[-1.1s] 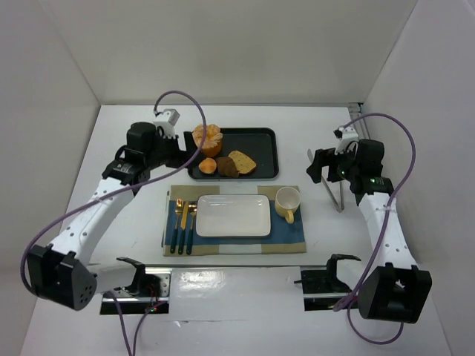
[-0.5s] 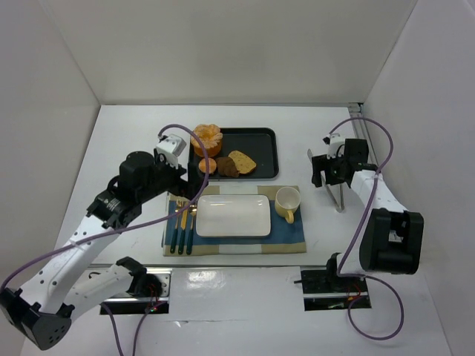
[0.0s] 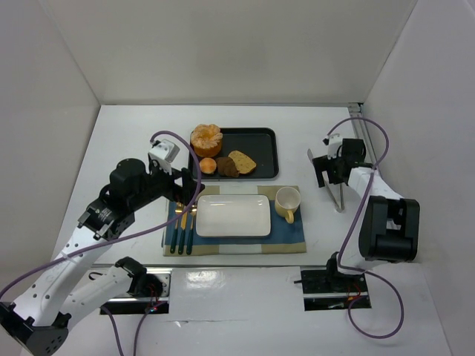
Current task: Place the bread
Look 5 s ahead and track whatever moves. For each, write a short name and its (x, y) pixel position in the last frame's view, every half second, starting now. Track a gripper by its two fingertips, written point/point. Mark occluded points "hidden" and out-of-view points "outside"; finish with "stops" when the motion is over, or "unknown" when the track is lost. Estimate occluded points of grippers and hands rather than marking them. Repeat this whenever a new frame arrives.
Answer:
metal tongs: (332, 179) (332, 179) (332, 179) (331, 179) (331, 177) (330, 169) (326, 142) (303, 145) (269, 154) (256, 161) (255, 163)
robot's right gripper: (319, 181)/(341, 174) (320, 185)/(343, 179) (321, 186)/(343, 181) (320, 186)/(340, 182) (327, 184)/(334, 183) (327, 174)/(332, 173) (324, 148)/(334, 145) (298, 150)/(307, 145) (266, 160)/(273, 153) (254, 168)/(261, 160) (252, 171)/(259, 162)

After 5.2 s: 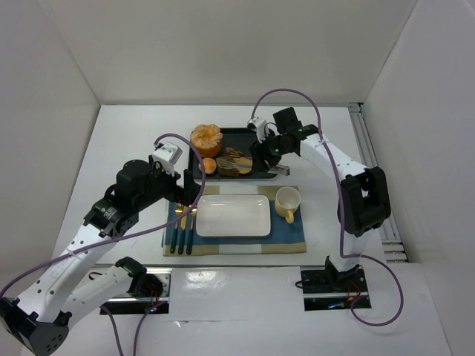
metal tongs: (254, 163) (255, 166) (253, 168) (255, 166) (261, 184) (265, 204) (266, 209) (279, 185) (308, 169) (329, 173) (333, 176)
brown croissant: (227, 167) (227, 167) (226, 167) (224, 162) (227, 185) (230, 210) (233, 216) stops
robot's right gripper: (252, 171)/(260, 162) (254, 173)/(262, 164) (252, 177)/(259, 169) (253, 173)/(259, 166) (261, 189)/(265, 179) (266, 214)/(268, 204) (267, 216)/(270, 202) (270, 210)/(274, 195) (305, 168)/(320, 159) (324, 177)/(340, 174) (323, 181)/(344, 179)

